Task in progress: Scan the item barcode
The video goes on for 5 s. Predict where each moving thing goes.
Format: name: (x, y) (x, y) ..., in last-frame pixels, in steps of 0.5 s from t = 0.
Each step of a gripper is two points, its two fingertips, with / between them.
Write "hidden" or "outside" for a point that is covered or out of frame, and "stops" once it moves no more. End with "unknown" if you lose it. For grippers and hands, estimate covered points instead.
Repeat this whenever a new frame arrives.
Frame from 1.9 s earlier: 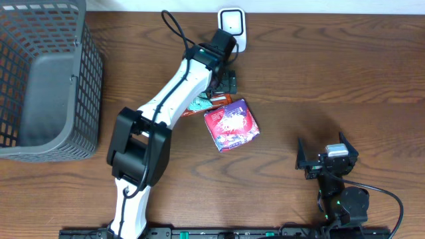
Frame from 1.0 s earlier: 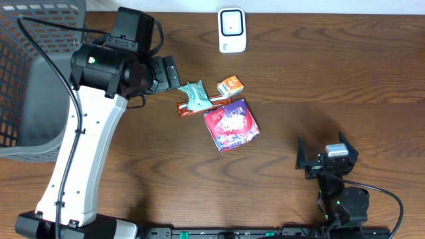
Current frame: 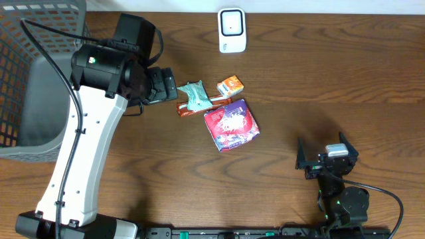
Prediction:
robot's left gripper: (130, 100)/(168, 92) (133, 119)/(171, 111) (135, 131)/(172, 124) (130, 131)/(168, 123) (96, 132)/(132, 115) (86, 125)/(119, 105) (97, 108)/(132, 92) (114, 110)/(151, 99) stops
robot's right gripper: (299, 138)/(336, 133) (299, 138)/(336, 133) (299, 138)/(336, 133) (299, 138)/(336, 133) (299, 138)/(336, 133) (299, 138)/(336, 133) (299, 138)/(336, 133) (299, 138)/(336, 133) (299, 138)/(336, 132) (271, 158)/(300, 133) (275, 178)/(299, 141)

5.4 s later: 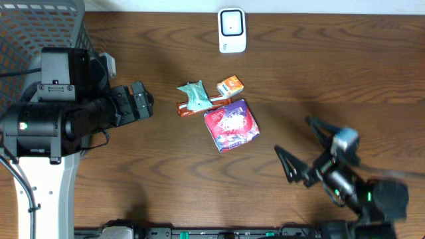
purple and red packet: (232, 125) (232, 125) (232, 125) (232, 125) (232, 117) (232, 107) (297, 86) (335, 83) (318, 93) (292, 98) (285, 99)
robot's right gripper: (276, 144)/(303, 119) (257, 123)/(274, 106) (256, 115)/(274, 120) (250, 114)/(261, 117) (243, 124)/(243, 124) (243, 115)/(243, 115) (303, 91)/(303, 91) (348, 83)/(349, 83) (300, 92)/(320, 91) (296, 68)/(331, 71) (285, 113)/(317, 118)

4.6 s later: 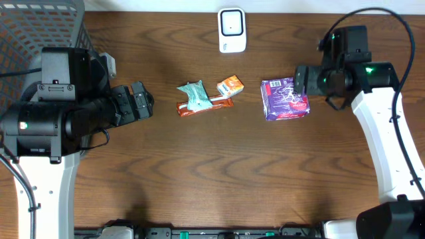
purple and red packet: (285, 99) (285, 99) (285, 99) (285, 98) (284, 97) (282, 91) stops
robot's right gripper: (294, 83)/(328, 86) (279, 115)/(309, 122) (285, 129)/(285, 129) (291, 129)/(291, 129) (289, 115)/(289, 115) (284, 107)/(284, 107) (287, 103)/(291, 105) (251, 98)/(277, 106) (228, 104)/(254, 109) (227, 103)/(254, 109) (217, 107)/(243, 114)

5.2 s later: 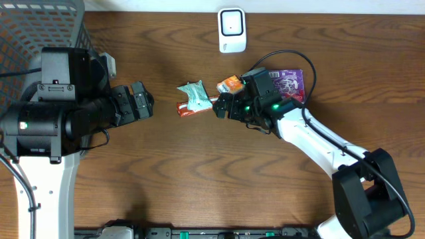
purple and red packet: (282, 90) (282, 90) (283, 90) (283, 90) (283, 90) (283, 90) (283, 90) (284, 89) (285, 89) (292, 89) (292, 90)
robot's right gripper: (213, 107)/(239, 113) (209, 108)/(235, 114) (214, 90)/(236, 99) (232, 80)/(250, 93) (225, 87)/(245, 99) (233, 91)/(240, 94) (238, 88)/(238, 88) (248, 88)/(248, 88) (258, 89)/(258, 89) (267, 89)/(267, 89) (243, 78)/(264, 78)

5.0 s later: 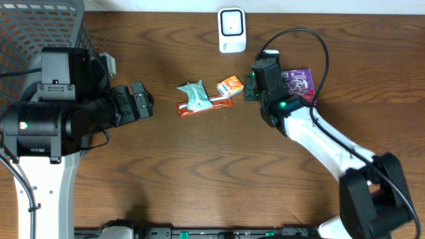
robot's right gripper: (243, 78)/(264, 78) (217, 85)/(245, 84) (211, 86)/(238, 85) (214, 86)/(242, 87) (209, 91)/(232, 98) (205, 95)/(223, 102) (218, 84)/(235, 90) (230, 76)/(246, 86) (226, 90)/(242, 101) (234, 92)/(250, 104) (228, 93)/(246, 104)

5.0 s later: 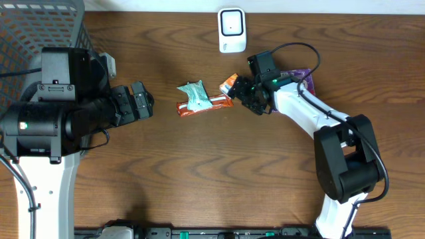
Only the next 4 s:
small orange and white pack: (232, 86) (232, 86) (232, 86) (232, 86) (240, 89) (253, 92) (253, 92) (253, 92) hidden
robot's right gripper: (228, 93)/(246, 104) (229, 89)/(246, 100) (233, 78)/(247, 89) (235, 86)/(242, 92) (250, 87)/(250, 87) (261, 90)/(261, 90) (266, 86)/(267, 86) (238, 82)/(238, 82) (243, 95)/(243, 95)

